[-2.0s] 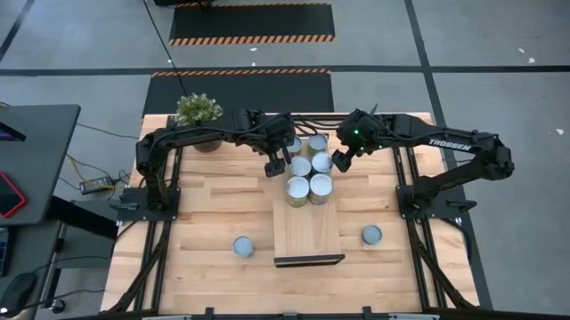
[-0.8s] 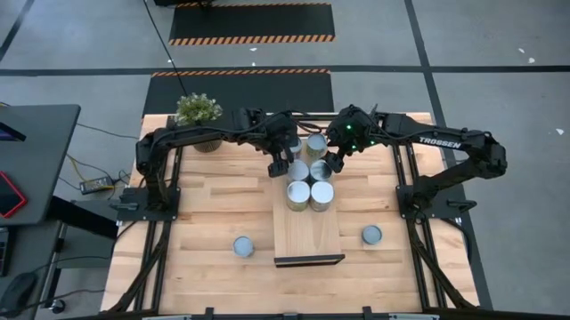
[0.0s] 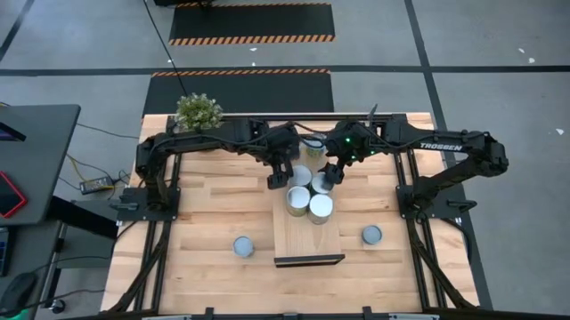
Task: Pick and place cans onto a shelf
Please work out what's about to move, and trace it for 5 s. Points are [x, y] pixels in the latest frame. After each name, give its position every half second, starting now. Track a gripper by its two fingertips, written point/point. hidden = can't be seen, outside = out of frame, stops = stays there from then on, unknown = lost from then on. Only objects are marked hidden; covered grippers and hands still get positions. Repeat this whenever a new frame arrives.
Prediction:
large silver-topped can: [300, 180] [300, 180] [300, 180] [301, 181] [302, 183] [302, 190] [302, 191] [297, 191] stops
robot's left gripper: [286, 154]/[288, 176] [281, 149]/[284, 171] [277, 149]/[280, 170] [288, 139]/[291, 160] [298, 145]/[300, 166] [298, 154]/[298, 175] [285, 152]/[285, 174] [277, 159]/[277, 180] [279, 163]/[279, 184] [283, 163]/[282, 185] [262, 173]/[260, 195]
robot's right gripper: [319, 172]/[326, 157] [311, 163]/[318, 149] [312, 165]/[320, 150] [312, 161]/[320, 147] [329, 161]/[339, 148] [339, 160]/[349, 146] [344, 183]/[352, 167] [332, 184]/[341, 169] [331, 185]/[340, 170] [336, 181]/[345, 166] [345, 181]/[355, 166]

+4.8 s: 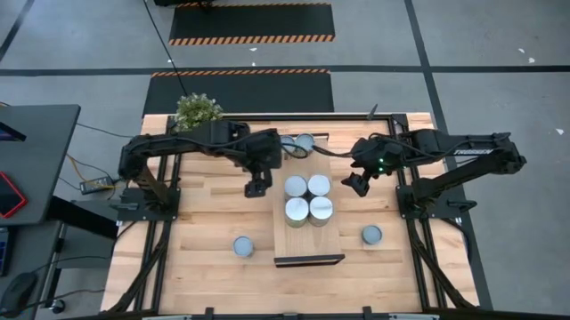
small can with light green label: [243, 247] [243, 247] [243, 247] [243, 247] [244, 247] [248, 244] [246, 233] [246, 195] [274, 159] [299, 159] [311, 165]
robot's left gripper: [270, 162]/[270, 185] [260, 193]/[257, 215] [239, 222]/[238, 238] [226, 242]/[227, 267] [241, 237]/[245, 261] [246, 232]/[251, 252] [244, 225]/[249, 241] [241, 189]/[247, 203] [268, 149]/[274, 164] [305, 147]/[309, 164] [311, 155]/[312, 173]
robot's right gripper: [341, 182]/[351, 167] [350, 188]/[360, 171] [355, 195]/[364, 177] [355, 195]/[364, 178] [355, 195]/[364, 179] [354, 195]/[364, 178] [354, 195]/[364, 178] [352, 193]/[363, 177] [350, 191]/[361, 175] stops

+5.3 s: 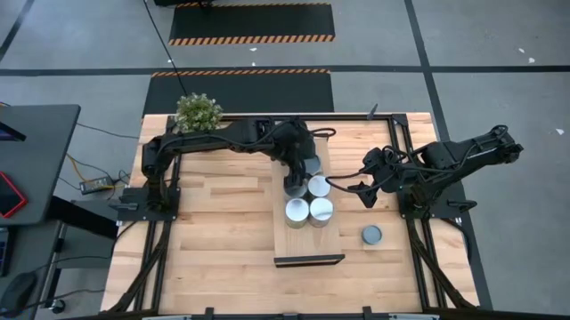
robot's left gripper: [311, 157]/[311, 176] [311, 154]/[311, 174] [312, 149]/[312, 168] [309, 144]/[310, 164] [312, 150]/[314, 169] [306, 154]/[307, 173] [302, 152]/[304, 171] [304, 152]/[305, 175] [308, 129]/[312, 154] [288, 129]/[291, 153] [299, 139]/[301, 162]
robot's right gripper: [349, 188]/[360, 172] [348, 188]/[359, 172] [345, 183]/[356, 168] [339, 168]/[352, 155] [338, 167]/[350, 155] stops

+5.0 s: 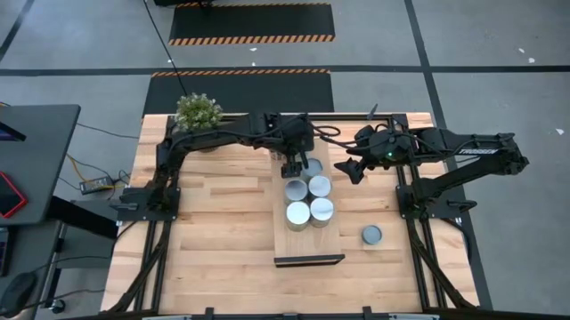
small can with orange label: [278, 148] [278, 148] [278, 148] [278, 148] [278, 148] [282, 148] [289, 148] stops
small can with green label: hidden hidden hidden [297, 146] [297, 146] [301, 145] [308, 145] stops
robot's left gripper: [299, 139]/[301, 162] [302, 139]/[305, 162] [288, 129]/[292, 154] [264, 119]/[270, 141] [255, 121]/[262, 142] [262, 124]/[268, 145] [273, 126]/[278, 148] [275, 127]/[281, 148] [269, 117]/[277, 139] [262, 118]/[269, 141] [261, 120]/[267, 142]
robot's right gripper: [335, 165]/[346, 152] [335, 165]/[346, 152] [341, 171]/[352, 157] [339, 169]/[350, 155] [336, 167]/[347, 154] [336, 167]/[346, 153] [335, 168]/[345, 154] [344, 170]/[355, 158] [362, 214]/[371, 198] [362, 235]/[371, 219] [366, 241]/[372, 222]

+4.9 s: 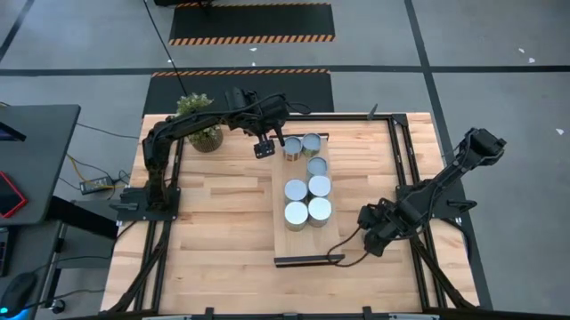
small can with teal label: hidden hidden hidden hidden hidden [341, 154] [321, 146] [315, 148] [313, 149] [314, 153] [315, 154]
robot's left gripper: [261, 120]/[267, 142] [261, 120]/[268, 142] [261, 120]/[268, 143] [268, 108]/[276, 131] [267, 110]/[276, 133] [267, 111]/[275, 135] [258, 109]/[266, 135] [232, 96]/[243, 123] stops
robot's right gripper: [365, 239]/[372, 221] [368, 242]/[372, 220] [371, 243]/[373, 224] [375, 236]/[378, 221] [365, 211]/[371, 196] [337, 157]/[348, 146] [316, 148]/[330, 140] [312, 151]/[328, 145] [304, 151]/[320, 145] [308, 157]/[323, 150] [312, 154]/[328, 147]

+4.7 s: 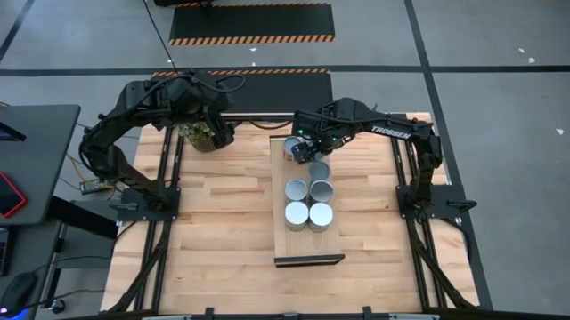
small can with teal label: [314, 154] [316, 154] [317, 155] [315, 159] [314, 161] [314, 165] stops
robot's right gripper: [308, 157]/[323, 150] [313, 153]/[328, 146] [313, 157]/[328, 149] [312, 162]/[327, 154] [311, 166]/[325, 158] [310, 164]/[325, 157] [306, 169]/[324, 161] [304, 165]/[323, 156] [310, 162]/[327, 147] [324, 190]/[327, 167] [328, 220]/[325, 195]

